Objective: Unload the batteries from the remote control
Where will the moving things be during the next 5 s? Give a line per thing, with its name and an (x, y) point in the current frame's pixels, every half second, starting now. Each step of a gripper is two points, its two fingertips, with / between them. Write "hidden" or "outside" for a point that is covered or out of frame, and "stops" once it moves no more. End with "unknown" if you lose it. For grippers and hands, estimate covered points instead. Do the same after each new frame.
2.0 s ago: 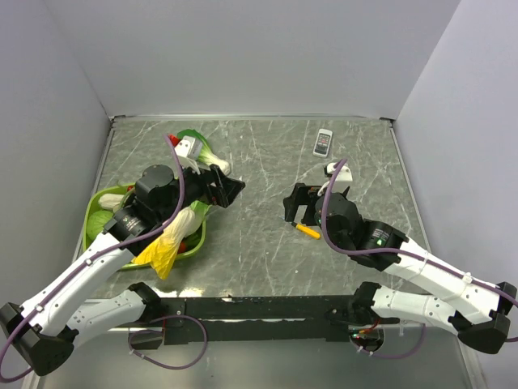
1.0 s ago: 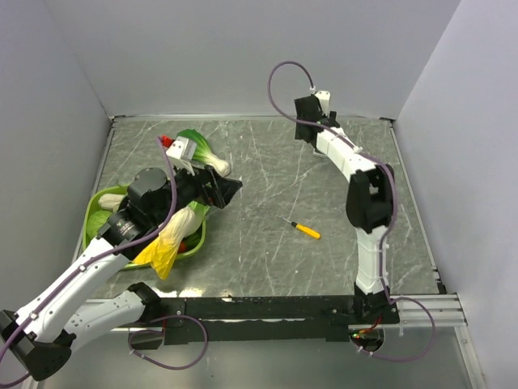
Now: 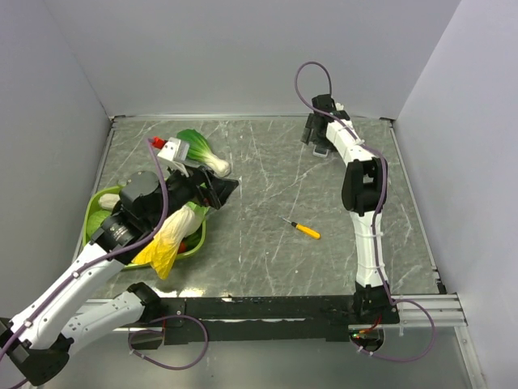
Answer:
white remote control: (323, 143) (323, 143) (323, 143) (323, 143) (321, 145) (313, 156) (313, 156) (313, 156) (313, 156) (312, 156) (312, 149)
robot's left gripper: (214, 172)/(237, 180) (210, 170)/(233, 179) (206, 169)/(229, 178) (206, 169)/(229, 178) (205, 169)/(229, 178) (204, 168)/(228, 175) stops
robot's right gripper: (309, 144)/(330, 151) (311, 148)/(331, 157) (313, 150)/(332, 159) (315, 150)/(328, 157) (313, 152)/(325, 157) (304, 179)/(314, 182) (296, 148)/(319, 152) (303, 156)/(325, 160) (302, 159)/(322, 164) (304, 162)/(318, 165) (301, 158)/(315, 160)

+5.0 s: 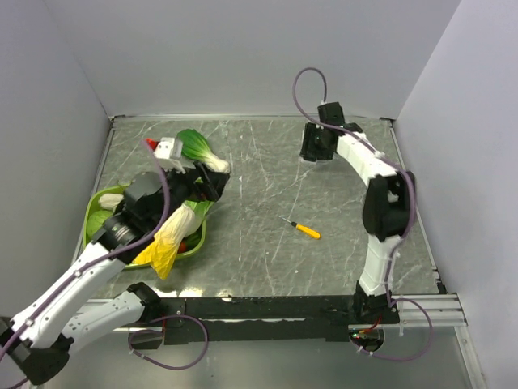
white remote control: (312, 148) (285, 175) (274, 194) (271, 202) (269, 206) (268, 201) (268, 196) (272, 190) (274, 211) (271, 227) (273, 231)
small grey battery cover: hidden hidden hidden hidden hidden hidden hidden hidden (262, 198) (255, 215) (257, 219)
robot's left gripper: (202, 170)/(228, 173) (217, 166)/(241, 164) (242, 163)/(264, 164) (258, 183)/(272, 183) (268, 193)/(270, 192) (264, 186)/(267, 185) (261, 186)/(263, 184) (245, 186)/(263, 175) (229, 172)/(246, 181) (250, 195)/(257, 211) (255, 203)/(258, 218)
robot's right gripper: (301, 155)/(315, 158) (282, 193)/(295, 190) (273, 217)/(282, 209) (272, 218)/(281, 209) (273, 212)/(293, 194) (255, 216)/(273, 196) (266, 202)/(268, 200) (274, 196)/(277, 193) (277, 211)/(279, 209) (277, 230)/(277, 227) (278, 231)/(278, 229)

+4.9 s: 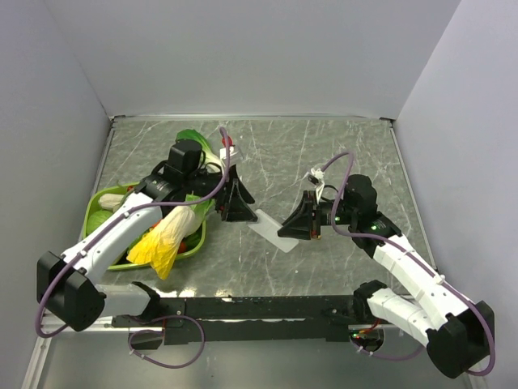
white remote control: (273, 231) (273, 227) (273, 212) (275, 201) (276, 203) (277, 204) (280, 203) (281, 204) (282, 206) (284, 209) (286, 210)
small grey battery cover: (257, 220) (257, 215) (257, 205) (257, 198) (258, 199) (259, 200) (262, 199) (263, 200) (264, 202) (266, 206) (265, 208)
robot's left gripper: (254, 202)/(257, 218) (260, 216)/(260, 216) (259, 201)/(259, 201) (258, 196)/(258, 197) (257, 196)/(258, 196) (252, 196)/(255, 196) (256, 199)/(263, 200) (262, 196)/(268, 197) (263, 199)/(266, 200) (265, 203)/(267, 204) (266, 204)/(267, 205)
robot's right gripper: (278, 232)/(278, 229) (278, 228)/(279, 223) (288, 212)/(296, 205) (285, 202)/(290, 198) (286, 203)/(286, 202) (291, 204)/(291, 203) (292, 204)/(292, 203) (292, 205)/(292, 204) (293, 207)/(293, 207) (297, 210)/(297, 209) (299, 211)/(299, 210)

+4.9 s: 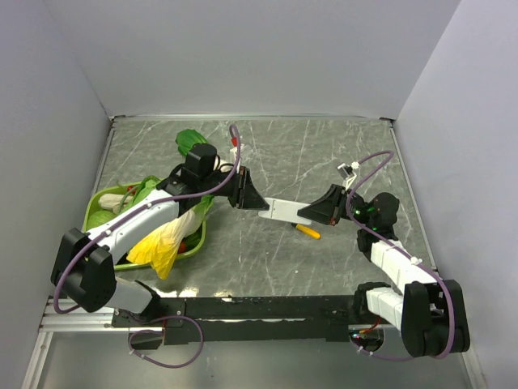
white remote control: (285, 211) (293, 206) (297, 201) (296, 206) (295, 211) (281, 229) (274, 237) (274, 237) (273, 234) (271, 226) (266, 210)
small grey battery cover: (266, 208) (257, 204) (252, 204) (254, 214) (257, 225) hidden (259, 231) hidden hidden hidden (259, 231)
robot's left gripper: (266, 204)/(267, 206) (260, 202)/(261, 203) (256, 201)/(256, 201) (256, 222)/(256, 222) (250, 227)/(265, 225) (249, 172)/(266, 178) (258, 211)/(267, 218) (265, 227)/(271, 233) (271, 235)/(272, 236) (266, 224)/(267, 224) (262, 209)/(263, 209)
robot's right gripper: (299, 211)/(298, 210) (304, 207)/(304, 206) (308, 202)/(308, 202) (313, 202)/(315, 202) (311, 207)/(313, 207) (290, 227)/(290, 226) (284, 236)/(284, 234) (284, 236)/(283, 234) (283, 237)/(283, 233) (285, 215)/(293, 205) (278, 212)/(282, 206)

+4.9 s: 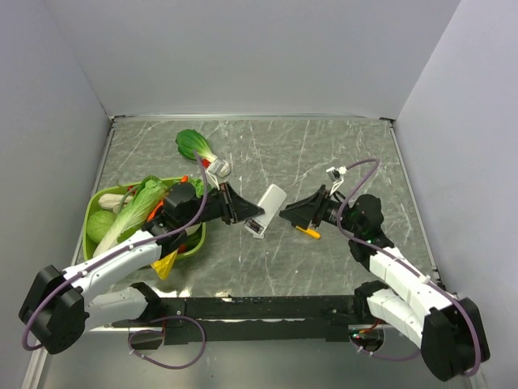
white remote control: (265, 210) (266, 210) (265, 219) (264, 224) (260, 221) (238, 201) (226, 201) stops
robot's left gripper: (262, 210)/(263, 210) (263, 211)/(263, 211) (264, 214)/(269, 215) (266, 221)/(271, 223) (269, 226)/(270, 227) (240, 200)/(242, 200) (230, 201)/(232, 201) (229, 203)/(231, 203) (229, 204)/(232, 204) stops
robot's right gripper: (280, 212)/(285, 207) (274, 206)/(274, 205) (272, 215)/(272, 215) (272, 218)/(271, 217) (271, 217)/(271, 215) (291, 187)/(305, 185) (301, 226)/(319, 225) (298, 235)/(315, 232) (298, 241)/(306, 239) (297, 242)/(304, 241) (300, 241)/(300, 241)

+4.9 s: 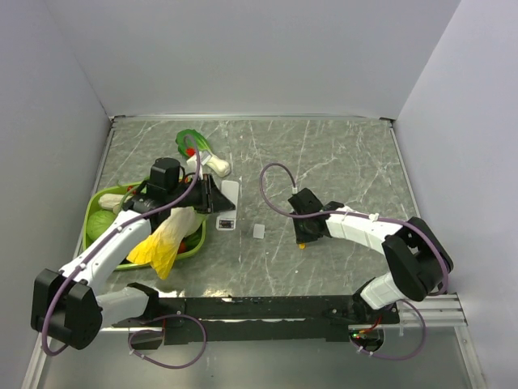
white remote control: (227, 205) (229, 196) (231, 189) (235, 195) (229, 194) (227, 194) (228, 195) (228, 196) (232, 201) (238, 207) (244, 213)
yellow-handled screwdriver: (299, 229) hidden hidden (278, 225) hidden hidden hidden (270, 264) (274, 254) (280, 240) (286, 226)
robot's left gripper: (232, 206)/(234, 206) (229, 188)/(232, 188) (233, 190)/(236, 189) (238, 198)/(241, 197) (229, 196)/(232, 195) (231, 197)/(234, 196) (231, 197)/(234, 196) (231, 198)/(234, 197) (231, 199)/(234, 198) (237, 212)/(240, 211) (247, 215)/(250, 214)
robot's right gripper: (301, 241)/(301, 241) (299, 217)/(301, 216) (297, 221)/(298, 218) (293, 227)/(293, 224) (275, 264)/(276, 261) (275, 271)/(277, 268) (279, 278)/(281, 276) (273, 278)/(280, 273) (278, 270)/(279, 269) (279, 247)/(280, 244) (297, 229)/(297, 225)

